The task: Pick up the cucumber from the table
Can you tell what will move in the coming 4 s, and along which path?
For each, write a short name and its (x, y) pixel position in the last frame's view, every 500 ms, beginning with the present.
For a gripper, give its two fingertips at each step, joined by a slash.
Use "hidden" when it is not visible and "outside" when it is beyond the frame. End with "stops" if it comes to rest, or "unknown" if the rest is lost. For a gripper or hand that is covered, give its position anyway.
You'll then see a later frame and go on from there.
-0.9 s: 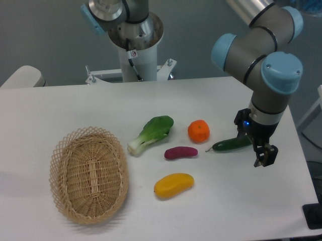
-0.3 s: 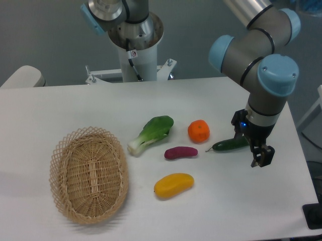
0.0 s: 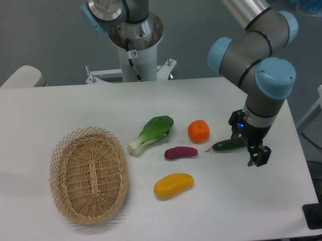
dark green cucumber: (233, 144) (233, 144) (233, 144) (233, 144) (233, 144) (233, 143) (239, 145) (218, 156) (183, 163)
gripper: (250, 163)/(235, 139) (249, 159)/(234, 136) (254, 156)/(242, 133) (257, 148)/(248, 126) (250, 148)/(238, 127) (247, 143)/(243, 137) (253, 143)/(250, 139) (239, 155)/(236, 150) (196, 162)/(192, 156)

